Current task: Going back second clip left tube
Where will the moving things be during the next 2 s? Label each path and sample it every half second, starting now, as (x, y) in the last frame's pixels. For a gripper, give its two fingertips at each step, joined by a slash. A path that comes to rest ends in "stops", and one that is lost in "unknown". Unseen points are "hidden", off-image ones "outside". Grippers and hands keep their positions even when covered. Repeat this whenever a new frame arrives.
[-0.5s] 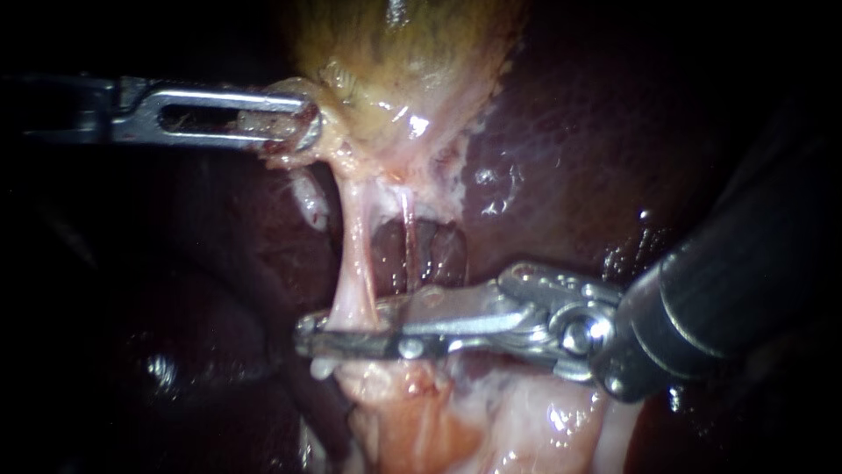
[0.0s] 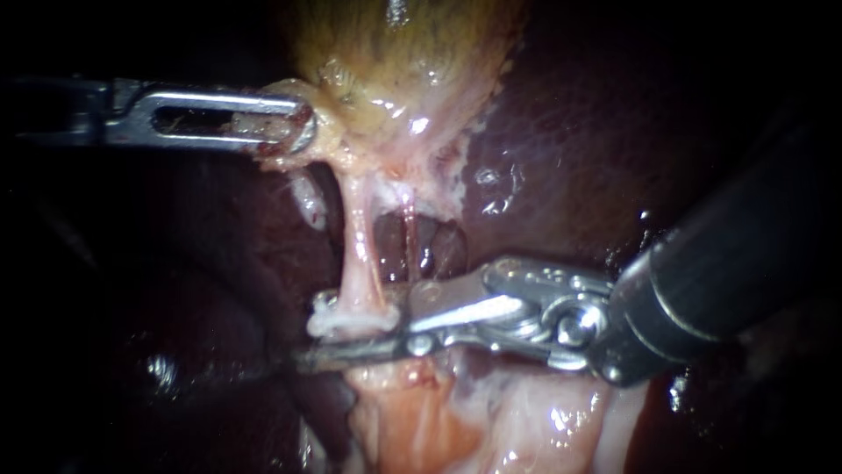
white surgical clip: (353, 319) (357, 307) (362, 304) (368, 307) (372, 309)
white surgical clip: (358, 354) (362, 337) (365, 332) (369, 336) (372, 338)
thick pale pink duct: (360, 266) (360, 262) (366, 263) (374, 266) (382, 269)
left gripper: (314, 122)/(308, 134) (301, 122)/(295, 134) (315, 125)/(308, 138) (347, 132)/(339, 144) (372, 137)/(364, 149)
right gripper: (318, 302)/(291, 358) (403, 248)/(390, 325) (458, 225)/(453, 311) (493, 222)/(492, 310) (521, 220)/(522, 309)

